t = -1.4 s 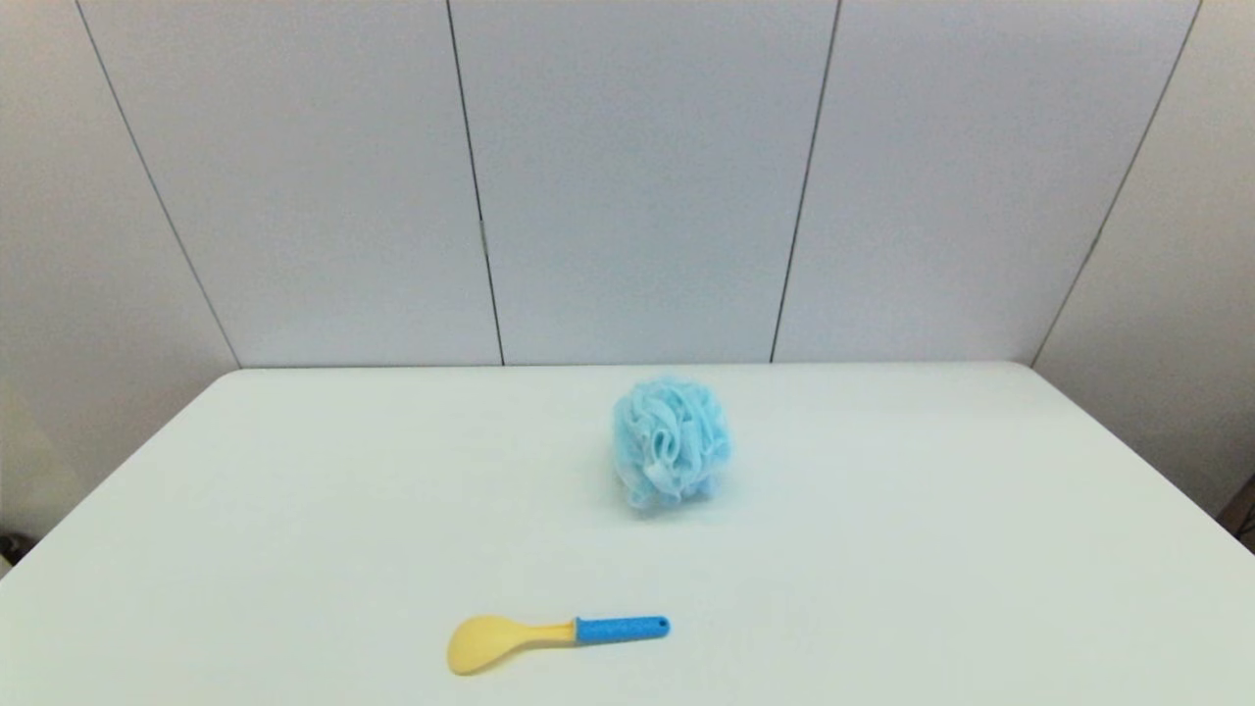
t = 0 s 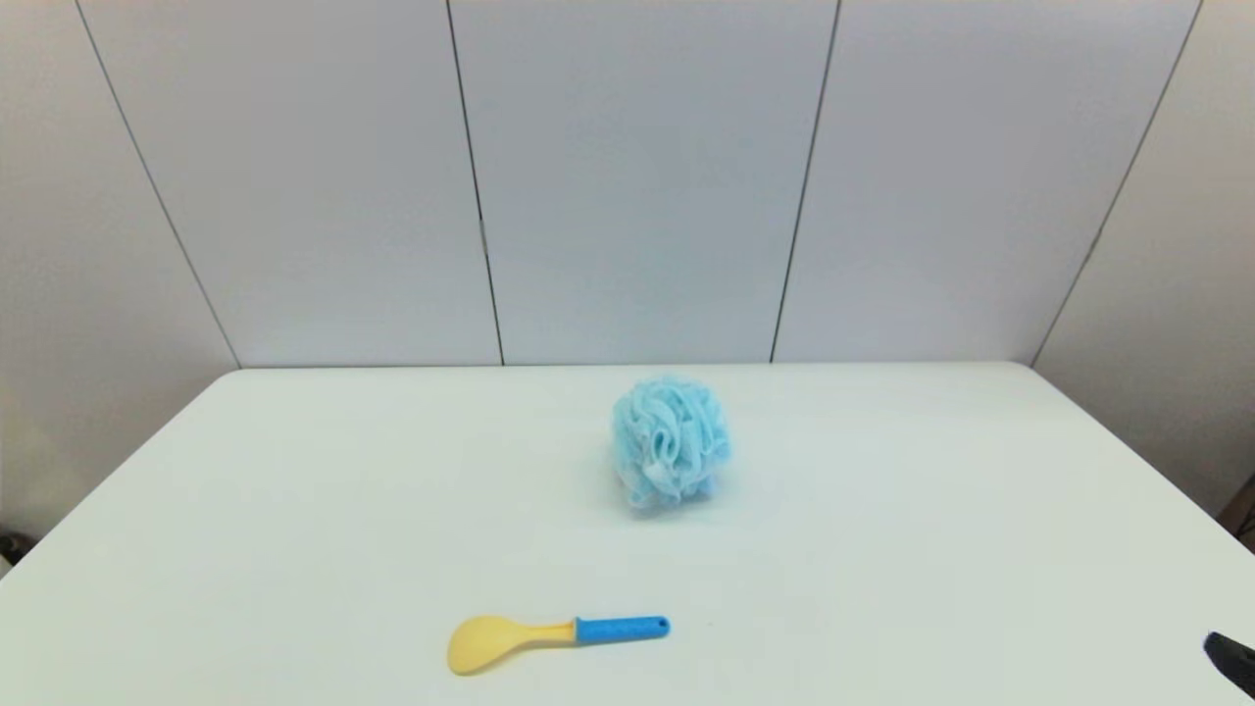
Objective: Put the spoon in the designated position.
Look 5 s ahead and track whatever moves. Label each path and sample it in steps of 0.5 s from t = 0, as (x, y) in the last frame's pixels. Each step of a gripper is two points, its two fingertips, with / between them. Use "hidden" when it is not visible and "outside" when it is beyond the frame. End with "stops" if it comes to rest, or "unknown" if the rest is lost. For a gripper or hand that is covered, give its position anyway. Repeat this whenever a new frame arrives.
robot's right gripper: (1186, 634)/outside (957, 599)/(989, 458) (816, 555)/(847, 438) (750, 649)/(753, 506) outside/(696, 578) outside/(628, 573) (568, 693)/(593, 571) (548, 694)/(579, 574) outside/(579, 589) (555, 681)/(581, 588) (571, 639)/(573, 631)

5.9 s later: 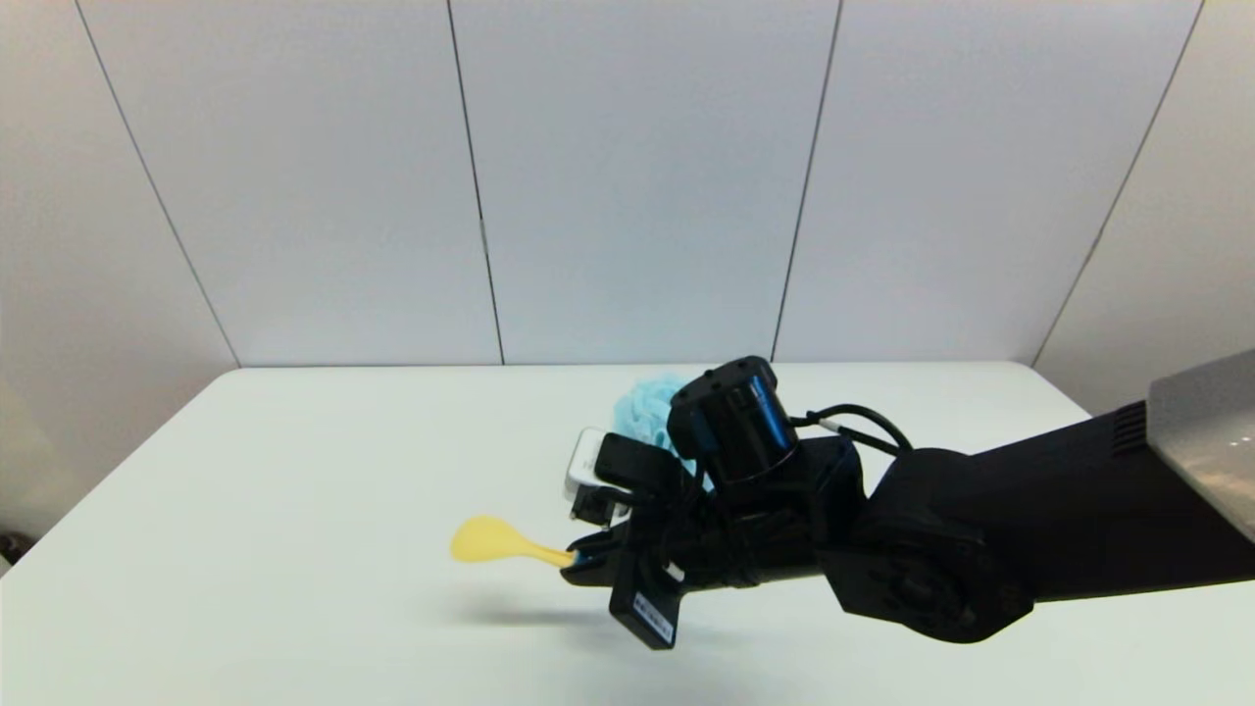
yellow spoon with blue handle: (555, 557) (612, 528) (669, 498) (698, 392) (717, 315) (704, 314) (689, 324) (679, 329) (669, 335) (678, 353) (682, 369)
robot's right gripper: (566, 571)/(569, 563) (657, 530)/(659, 522) (690, 519)/(692, 511) (702, 396)/(705, 390) (731, 327)/(733, 322) (715, 318)/(718, 314) (691, 338)/(693, 333) (688, 346)/(690, 341) (679, 344)/(681, 339) (695, 368)/(696, 363) (687, 379)/(688, 374)

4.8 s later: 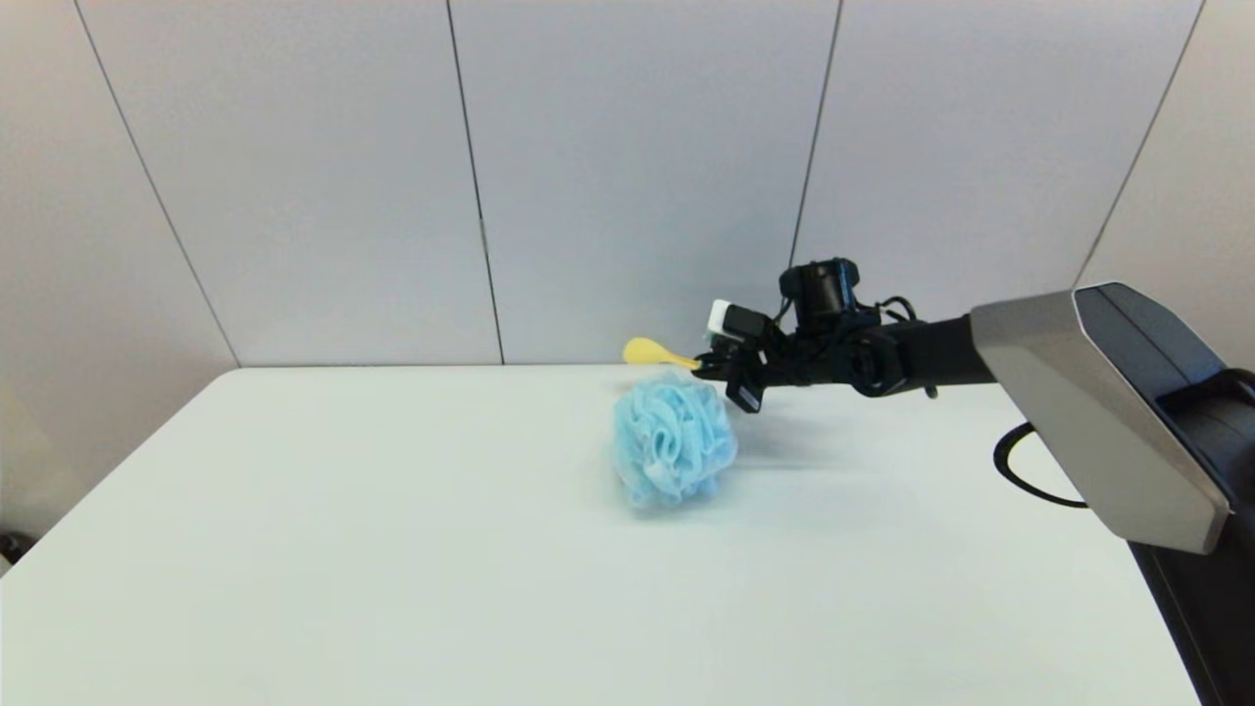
robot's right gripper: (691, 372)/(692, 368) (687, 387)/(688, 382) (683, 405)/(692, 365) (707, 368)/(724, 313) (786, 316)/(813, 256) (916, 250)/(988, 195) (1136, 433)/outside outside outside outside outside

